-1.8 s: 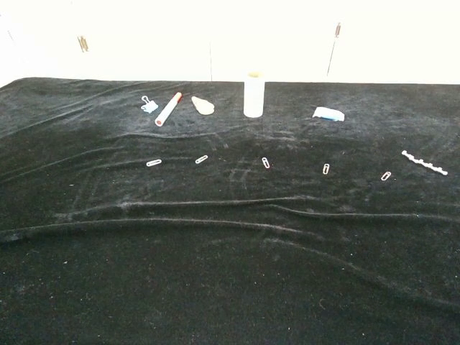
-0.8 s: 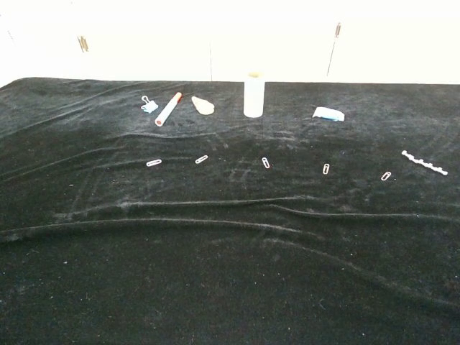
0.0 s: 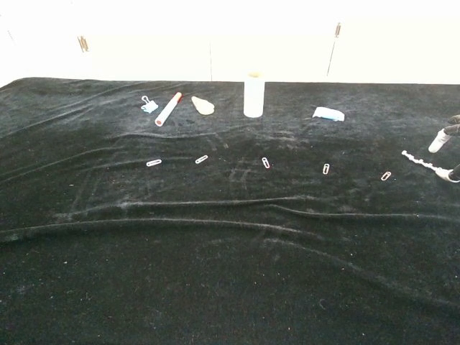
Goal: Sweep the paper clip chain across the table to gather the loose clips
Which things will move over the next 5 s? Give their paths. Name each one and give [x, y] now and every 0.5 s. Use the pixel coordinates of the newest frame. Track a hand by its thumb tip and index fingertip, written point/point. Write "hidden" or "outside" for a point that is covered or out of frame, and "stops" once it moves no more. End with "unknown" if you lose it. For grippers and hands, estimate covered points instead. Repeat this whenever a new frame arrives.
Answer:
silver beaded magnetic chain: [425, 162] [425, 162] [423, 162] [423, 162] [423, 162] [423, 162] [423, 162] [425, 163] [428, 156] [430, 151] [426, 152]
right robot hand: [437, 171]/[431, 150] [440, 166]/[436, 147] [435, 162]/[428, 144] [440, 160]/[432, 146] [444, 161]/[437, 150] [434, 164]/[428, 153] [434, 166]/[429, 157] [433, 167]/[430, 161] [436, 160]/[435, 153] [438, 154]/[439, 147] [435, 156]/[436, 149]

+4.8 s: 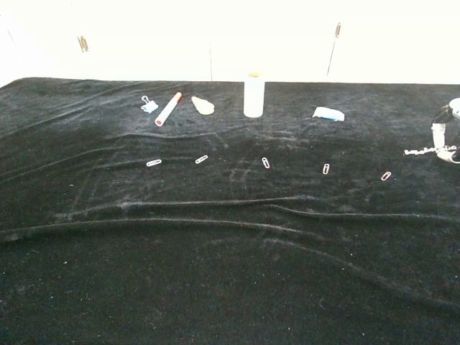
silver beaded magnetic chain: [430, 150] [421, 155] [415, 170] [399, 161] [369, 160] [352, 162] [345, 159] [330, 149] [306, 150] [291, 159] [290, 163]
paper clip: [386, 176] [386, 176] [385, 176] [376, 166] [348, 166] [332, 166] [325, 162] [310, 153] [288, 154] [273, 163] [272, 165]
paper clip: [326, 169] [326, 169] [326, 169] [326, 169] [326, 169] [324, 170] [319, 167] [306, 159] [285, 158] [272, 165] [269, 165]
right robot hand: [438, 154]/[440, 147] [429, 159]/[430, 152] [424, 173]/[425, 167] [408, 163]/[409, 157] [377, 163]/[378, 157] [361, 165]/[361, 159] [354, 162]/[354, 155] [339, 152]/[339, 145] [315, 154]/[315, 146] [300, 162]/[300, 155] [300, 167]/[300, 161]

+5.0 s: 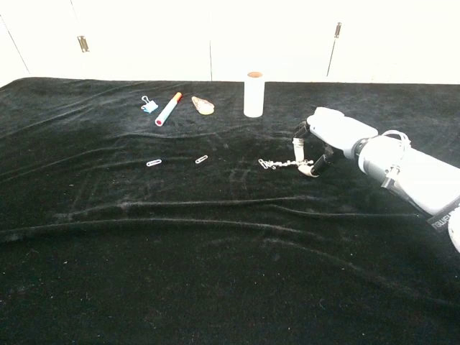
silver beaded magnetic chain: [290, 163] [288, 153] [263, 171] [238, 193] [232, 203] [230, 198] stops
paper clip: [272, 165] [270, 157] [244, 175] [217, 200] [212, 206] [210, 203] stops
paper clip: [269, 165] [268, 157] [242, 176] [216, 199] [209, 205] [207, 202] stops
paper clip: [263, 164] [258, 161] [235, 178] [212, 196] [205, 203] [203, 200] stops
right robot hand: [300, 167]/[300, 161] [297, 157]/[297, 149] [272, 174]/[272, 167] [246, 196]/[246, 189] [243, 205]/[240, 195] [250, 196]/[232, 171] [277, 174]/[251, 138] outside outside outside outside
left robot hand: outside outside outside outside outside outside outside outside [36, 178]/[50, 157] [74, 180]/[83, 159] [130, 180]/[134, 164]

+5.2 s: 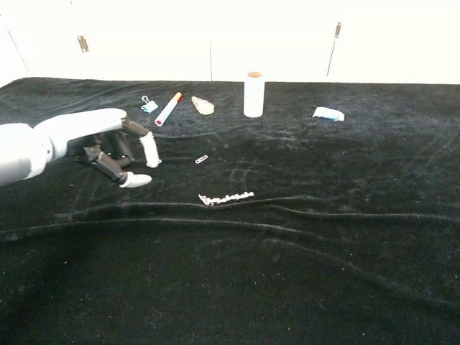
silver beaded magnetic chain: [229, 198] [229, 198] [229, 198] [229, 198] [230, 198] [230, 198] [230, 198] [230, 199] [225, 198] [220, 198] [218, 198]
paper clip: [209, 202] [209, 202] [209, 202] [209, 202] hidden hidden hidden hidden hidden [200, 207] [199, 207]
paper clip: [206, 201] [206, 201] [206, 201] [206, 201] hidden hidden hidden hidden hidden [198, 206] [196, 206]
paper clip: [203, 199] [203, 199] [203, 199] [203, 199] hidden hidden hidden hidden hidden [194, 204] [193, 204]
left robot hand: [150, 179]/[153, 166] [187, 183]/[190, 170] [203, 192]/[206, 180] [214, 196]/[216, 184] [224, 204]/[226, 192] [229, 207]/[230, 196] [229, 206]/[230, 194] [229, 203]/[229, 198] [225, 201]/[224, 196] [221, 201]/[220, 196] [219, 202]/[218, 197]

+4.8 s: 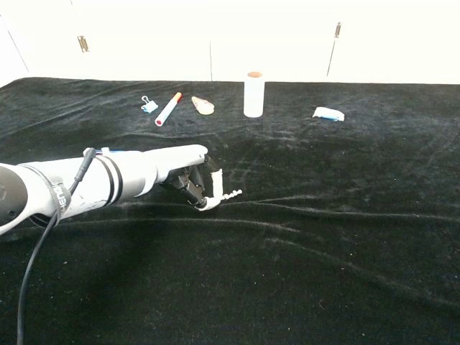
silver beaded magnetic chain: [218, 198] [218, 198] [213, 194] [200, 168] [178, 141] [160, 143] [156, 153] [166, 152] [195, 142] [202, 152] [199, 159]
paper clip: [199, 207] [200, 208] [195, 204] [182, 180] [162, 153] [145, 155] [142, 164] [151, 163] [178, 155] [188, 162] [185, 168]
paper clip: [196, 206] hidden hidden [178, 178] [159, 152] [142, 154] [139, 163] [148, 162] [175, 154] [185, 162] [183, 167]
paper clip: [193, 204] hidden hidden [172, 175] [153, 149] [137, 152] [135, 162] [144, 160] [170, 152] [180, 160] [178, 165]
left robot hand: [218, 201]/[218, 196] [219, 202]/[218, 198] [214, 198]/[213, 193] [201, 173]/[199, 167] [181, 145]/[179, 139] [163, 147]/[161, 142] [159, 156]/[157, 151] [168, 154]/[167, 149] [196, 146]/[195, 141] [205, 156]/[203, 150] [202, 161]/[201, 155]

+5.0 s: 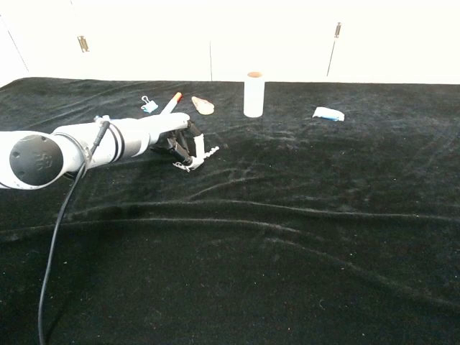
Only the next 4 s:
silver beaded magnetic chain: [199, 159] [188, 150] [168, 140] [122, 133] [78, 150] [70, 158] [73, 168] [76, 172] [76, 172]
paper clip: [185, 168] [174, 161] [154, 152] [105, 147] [61, 165] [54, 174] [56, 179] stops
paper clip: [183, 167] [171, 160] [151, 150] [101, 146] [57, 165] [50, 173] [53, 178] stops
paper clip: [178, 165] [167, 158] [145, 149] [95, 144] [50, 163] [43, 171] [47, 177] [52, 178] [52, 178]
left robot hand: [202, 161]/[201, 155] [191, 153]/[189, 148] [171, 143]/[169, 138] [124, 136]/[122, 130] [80, 153]/[78, 148] [73, 162]/[71, 157] [70, 170]/[73, 134] [31, 158]/[39, 87] outside

